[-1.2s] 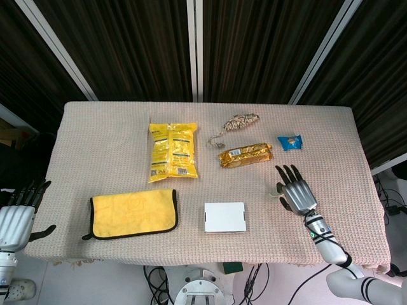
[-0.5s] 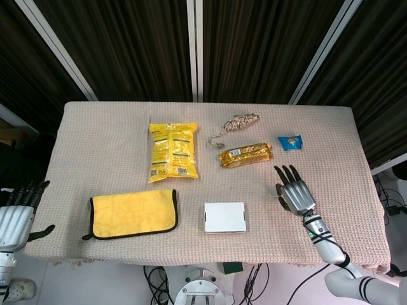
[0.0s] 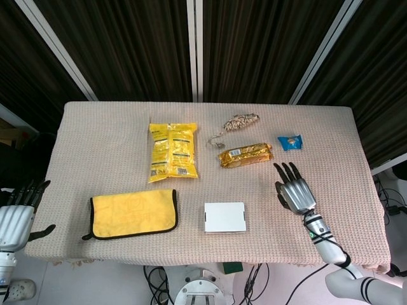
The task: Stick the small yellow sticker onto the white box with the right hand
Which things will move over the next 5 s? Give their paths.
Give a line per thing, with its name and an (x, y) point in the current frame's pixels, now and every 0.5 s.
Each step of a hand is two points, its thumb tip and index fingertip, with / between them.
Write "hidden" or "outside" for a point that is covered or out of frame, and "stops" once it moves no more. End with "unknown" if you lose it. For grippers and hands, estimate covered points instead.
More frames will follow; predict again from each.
small pale yellow sticker: (278, 195) hidden hidden (228, 212) (230, 213) (231, 213) (232, 212) hidden hidden (232, 212) hidden
right robot hand: (279, 195)/(278, 191) (256, 201)/(254, 197) (239, 208)/(236, 202) (232, 211)/(229, 205) (232, 214)/(227, 207) (234, 217)/(229, 210) (228, 225)/(226, 214) (225, 227)/(224, 218) (225, 228)/(224, 218) (227, 229)/(226, 219) (226, 230)/(225, 222)

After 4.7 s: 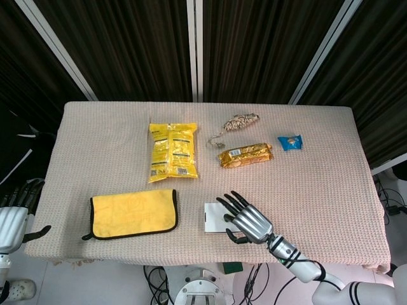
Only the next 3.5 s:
right robot hand: (227, 229)/(226, 220) (225, 231)/(224, 222) (228, 226)/(227, 217) (229, 224)/(228, 216) (231, 222)/(231, 215) (238, 220)/(237, 208) (279, 211)/(282, 179) (354, 203)/(382, 170)

